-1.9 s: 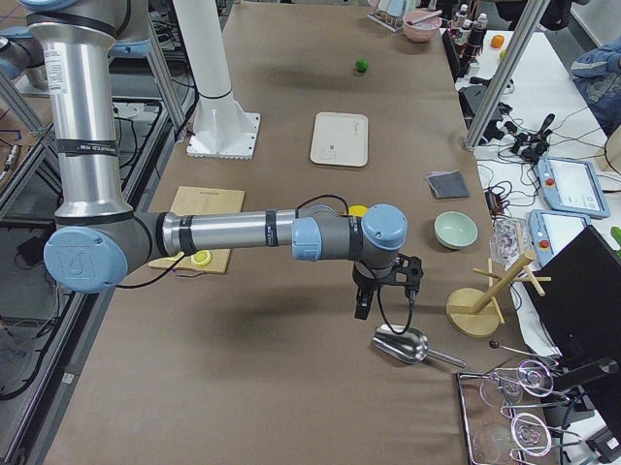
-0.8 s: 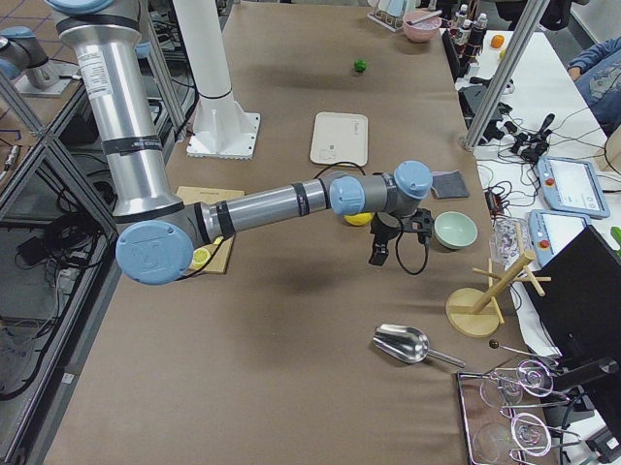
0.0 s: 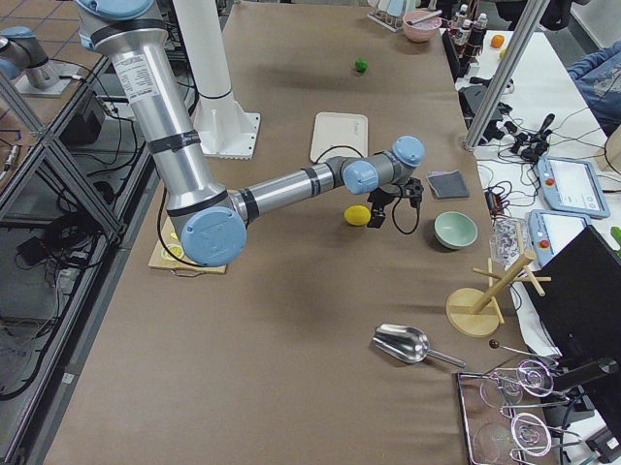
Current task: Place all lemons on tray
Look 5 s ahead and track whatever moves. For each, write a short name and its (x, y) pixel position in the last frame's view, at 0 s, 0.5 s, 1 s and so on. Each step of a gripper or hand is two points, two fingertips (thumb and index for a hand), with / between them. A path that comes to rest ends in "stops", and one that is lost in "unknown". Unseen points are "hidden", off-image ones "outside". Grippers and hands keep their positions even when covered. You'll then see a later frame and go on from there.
yellow lemon: (357, 215) (357, 215) (357, 215) (357, 214) (363, 198) (360, 174) (351, 150) (343, 148) stops
left gripper: (373, 228)/(377, 221) (367, 226)/(372, 216) (361, 224)/(367, 212) (358, 224)/(364, 211) (365, 208)/(371, 197) (362, 183)/(368, 173) (352, 159)/(358, 150) (345, 156)/(351, 147) (347, 156)/(353, 147) (356, 158)/(362, 149) (366, 160)/(372, 152)
bystander's hand: outside outside (598, 45)/(592, 45) (604, 46)/(611, 40) (606, 46)/(613, 39) (610, 45)/(616, 38) (610, 48)/(613, 42) (590, 66)/(585, 67) outside outside outside

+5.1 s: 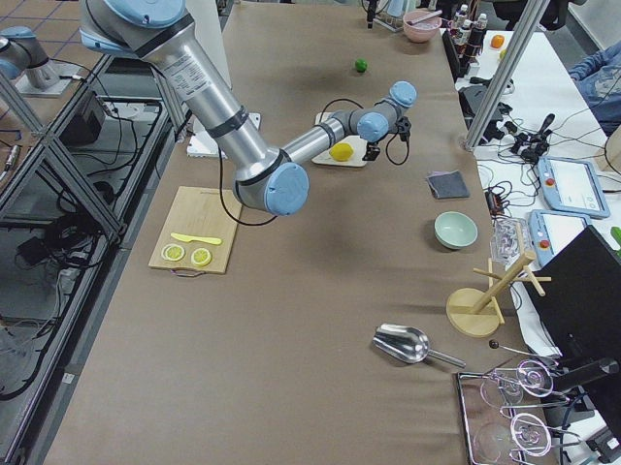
left gripper: (368, 161)/(374, 152) (376, 176)/(382, 168) (384, 191)/(390, 183) (392, 206)/(398, 199) (395, 214)/(400, 206) (398, 221)/(403, 213) (401, 241)/(405, 233) (399, 265)/(403, 257) (386, 289)/(389, 280) (366, 314)/(368, 305) (350, 332)/(351, 323)
right gripper: (369, 28)/(371, 25) (363, 41)/(366, 38) (357, 54)/(362, 51) (351, 67)/(357, 64) (351, 68)/(357, 64) (351, 68)/(357, 64) (353, 68)/(358, 65) (354, 69)/(359, 66) (357, 66)/(362, 62) (363, 59)/(367, 55) (359, 74)/(363, 69)

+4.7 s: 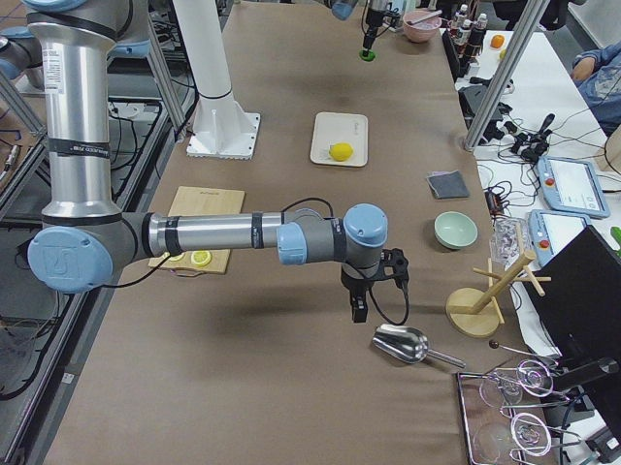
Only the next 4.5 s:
green lemon: (367, 55) (358, 82) (349, 108) (345, 124) (346, 123) stops
left gripper: (359, 323)/(360, 314) (345, 337)/(346, 328) (332, 350)/(333, 341) (329, 349)/(330, 340) (328, 346)/(329, 337) stops
right gripper: (365, 56)/(369, 52) (356, 83)/(360, 79) (347, 109)/(351, 104) (346, 112)/(349, 107) (366, 79)/(369, 74) (386, 44)/(388, 40) outside outside outside outside

